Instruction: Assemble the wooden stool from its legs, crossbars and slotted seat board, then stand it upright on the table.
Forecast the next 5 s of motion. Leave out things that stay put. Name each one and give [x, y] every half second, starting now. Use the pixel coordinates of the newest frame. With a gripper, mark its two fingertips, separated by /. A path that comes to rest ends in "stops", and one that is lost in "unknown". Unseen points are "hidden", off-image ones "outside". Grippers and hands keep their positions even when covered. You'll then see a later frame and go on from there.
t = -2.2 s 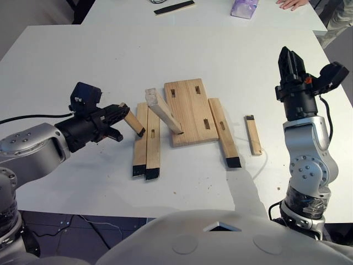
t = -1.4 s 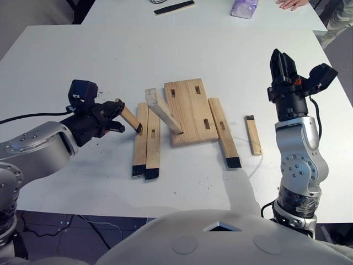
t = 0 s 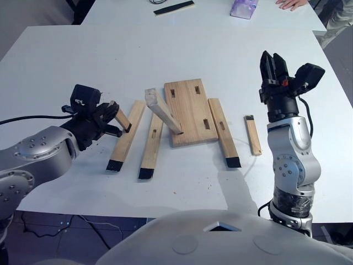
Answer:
wooden stool leg: [127, 135] [125, 135] [122, 135] [120, 130] [119, 127] stops
short wooden crossbar: [121, 116] [119, 114] [115, 118] [111, 113] [108, 109] [106, 109] [104, 109] [105, 109] stops
left gripper: [114, 102]/[119, 106] [112, 98]/[119, 100] [105, 106]/[113, 107] [102, 110]/[113, 111] [95, 102]/[112, 103] [82, 60]/[104, 62] [61, 38]/[79, 34] [74, 56]/[90, 51] [73, 57]/[89, 54] [68, 72]/[87, 74] [99, 127]/[117, 135]
right gripper: [265, 51]/[275, 53] [259, 50]/[270, 51] [255, 48]/[265, 49] [250, 43]/[261, 43] [249, 39]/[260, 39] [249, 39]/[260, 38] [243, 41]/[253, 40] [238, 46]/[249, 44] [236, 47]/[246, 45] [253, 47]/[264, 47] [264, 50]/[276, 50]

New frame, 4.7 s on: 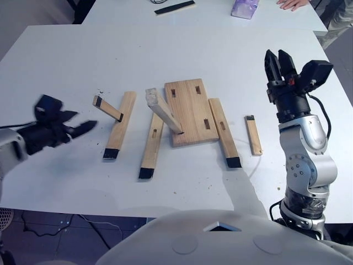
wooden stool leg: [120, 125] [120, 125] [119, 123] [112, 118] [124, 54] [142, 3] [179, 2] [184, 7] [217, 4] [238, 46] [243, 75]
short wooden crossbar: [108, 108] [106, 109] [105, 106] [89, 114] hidden hidden hidden hidden [214, 15] [205, 51] [204, 72]
left gripper: [78, 113]/[98, 121] [113, 137]/[130, 144] [110, 130]/[128, 135] [100, 131]/[114, 132] [117, 58]/[138, 59] [134, 0]/[161, 3] [159, 3]/[179, 17] [164, 11]/[178, 29] [140, 22]/[162, 43] [129, 64]/[150, 84] [142, 99]/[156, 117]
right gripper: [268, 49]/[280, 50] [261, 50]/[272, 50] [251, 51]/[262, 51] [247, 52]/[258, 51] [221, 23]/[236, 23] [199, 0]/[215, 0] [185, 0]/[199, 0] [187, 0]/[201, 0] [210, 0]/[223, 0] [221, 55]/[229, 45] [222, 89]/[227, 74]

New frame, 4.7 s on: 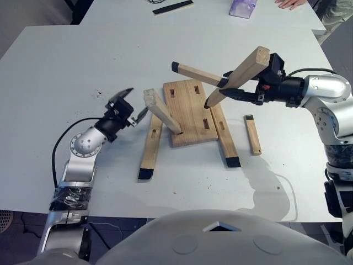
slotted wooden seat board: [190, 113] [190, 113] [190, 112] [190, 110] [188, 109] [187, 107] [188, 107] [190, 106] [188, 106] [184, 108] [181, 112]
wooden stool leg: [164, 112] [164, 112] [163, 111] [161, 107] [154, 99] [149, 94] [152, 94] [155, 94] [154, 95] [150, 100] [147, 109]
wooden stool leg: [239, 77] [245, 75] [249, 74] [245, 82] [240, 90] [235, 95] [232, 97] [228, 99] [224, 100] [221, 101] [220, 103]
short wooden crossbar: [200, 75] [207, 70] [213, 67] [211, 75] [204, 83] [198, 90] [195, 94] [192, 98] [188, 102] [184, 105] [182, 110]
wooden stool leg: [152, 140] [153, 147] [154, 152] [152, 149] [143, 144] [137, 141] [138, 141] [138, 140] [137, 140] stops
left gripper: [133, 88]/[149, 107] [148, 106]/[160, 124] [159, 121]/[170, 139] [163, 125]/[173, 142] [154, 120]/[165, 136] [148, 115]/[159, 131] [150, 113]/[161, 129] [153, 111]/[164, 128] [157, 105]/[169, 122] [159, 102]/[172, 120] [154, 115]/[165, 135]
right gripper: [219, 91]/[223, 75] [224, 87]/[229, 73] [228, 86]/[234, 72] [226, 93]/[232, 80] [220, 100]/[226, 87] [216, 106]/[220, 92] [213, 109]/[217, 94] [211, 112]/[214, 96] [208, 113]/[210, 98] [206, 115]/[206, 99] [204, 118]/[203, 103]

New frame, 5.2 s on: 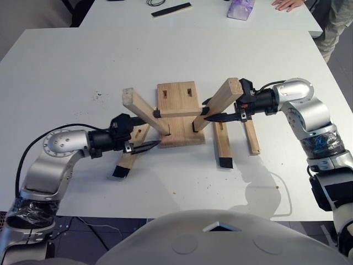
slotted wooden seat board: [180, 114] [181, 105] [183, 98] [183, 98] [183, 98] [183, 98] [184, 97] [187, 95] [188, 106] [189, 120] [190, 128]
wooden stool leg: [146, 112] [147, 95] [148, 84] [148, 85] [148, 86] [150, 85] [153, 82] [155, 80] [154, 96] [153, 115] [152, 127]
wooden stool leg: [219, 104] [216, 94] [214, 88] [214, 88] [214, 89] [214, 89] [215, 88] [216, 85] [221, 101] [227, 121] [229, 133]
short wooden crossbar: [181, 113] [180, 99] [180, 91] [180, 91] [180, 92] [181, 92] [183, 91] [185, 89] [186, 104] [188, 123] [189, 134]
left gripper: [152, 121]/[162, 141] [168, 85]/[185, 105] [185, 64]/[204, 75] [194, 57]/[212, 71] [203, 50]/[221, 67] [177, 55]/[192, 71] [142, 65]/[153, 80] [149, 73]/[160, 87] [148, 81]/[160, 93] [147, 88]/[158, 99] [147, 96]/[158, 106]
right gripper: [204, 119]/[202, 104] [201, 108]/[202, 93] [200, 100]/[201, 86] [199, 101]/[201, 87] [199, 102]/[201, 87] [199, 102]/[201, 88] [201, 100]/[203, 86] [202, 98]/[204, 84] [206, 118]/[208, 103] [211, 144]/[213, 127] [217, 152]/[218, 133]

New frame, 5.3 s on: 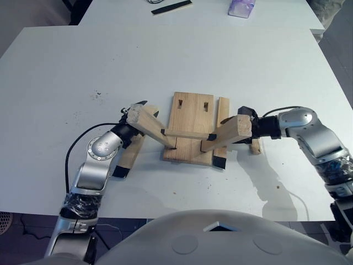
slotted wooden seat board: [189, 128] [188, 128] [188, 128] [188, 128] [193, 134] [189, 128] [189, 123] [188, 122] [183, 118] stops
wooden stool leg: [152, 127] [151, 126] [151, 126] [151, 126] [164, 144] [184, 140] [205, 131] [203, 129] [208, 120] [212, 118] [212, 118]
wooden stool leg: [228, 133] [226, 132] [226, 132] [226, 132] [243, 132] [243, 106] [241, 89] [239, 88] [229, 76] [228, 73] [228, 72]
short wooden crossbar: [189, 135] [188, 134] [188, 134] [188, 134] [201, 142] [211, 127] [222, 110] [220, 109] [217, 97] [219, 93] [218, 93]
wooden stool leg: [136, 141] [130, 134] [120, 131] [118, 131] [118, 131] [118, 131] [118, 131] [118, 131] [118, 131] [118, 131] hidden
wooden stool leg: [222, 132] [226, 131] [247, 128] [258, 134] stops
short wooden crossbar: [253, 135] [253, 135] [266, 126] [275, 127] stops
left gripper: [147, 101]/[159, 111] [135, 107]/[146, 120] [126, 103]/[137, 116] [153, 99]/[163, 112] [169, 119]/[178, 132] [181, 121]/[187, 137] [192, 106]/[199, 122] [186, 95]/[189, 110] [176, 94]/[180, 108] [172, 100]/[179, 114] [175, 86]/[177, 100]
right gripper: [221, 141]/[221, 123] [220, 134]/[220, 117] [243, 133]/[246, 118] [251, 134]/[256, 118] [259, 192]/[256, 171] [222, 161]/[226, 144] [223, 119]/[232, 105] [210, 156]/[214, 139] [206, 142]/[215, 127] [213, 143]/[222, 123] [192, 163]/[199, 142]

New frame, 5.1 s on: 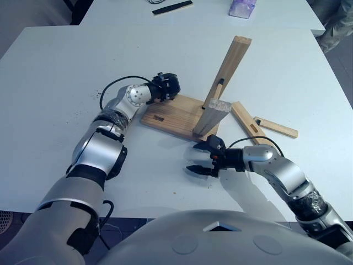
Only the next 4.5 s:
slotted wooden seat board: [182, 117] [190, 120] [196, 123] [193, 125] [190, 129] [195, 128] stops
wooden stool leg: [211, 118] [182, 92] [159, 71] [166, 67] [173, 66] stops
wooden stool leg: [227, 72] [218, 66] [212, 61] [221, 68] [228, 75] [228, 71] stops
short wooden crossbar: [218, 93] [200, 82] [187, 74] [193, 75] [199, 78] stops
short wooden crossbar: [276, 127] hidden hidden hidden [278, 127] [277, 127] [275, 127] [272, 127] [241, 114] [211, 102]
left gripper: [175, 83]/[176, 96] [174, 103]/[176, 116] [171, 119]/[175, 132] [164, 116]/[170, 129] [162, 112]/[170, 124] [167, 113]/[176, 124] [154, 94]/[165, 104] [141, 75]/[154, 83] [170, 79]/[182, 95] [198, 83]/[210, 106]
right gripper: [186, 167]/[192, 147] [204, 141]/[214, 124] [218, 122]/[230, 106] [219, 125]/[231, 106] [245, 116]/[257, 95] [277, 134]/[286, 117] [279, 135]/[285, 123] [281, 136]/[285, 128] [253, 130]/[256, 120] [226, 123]/[227, 112]

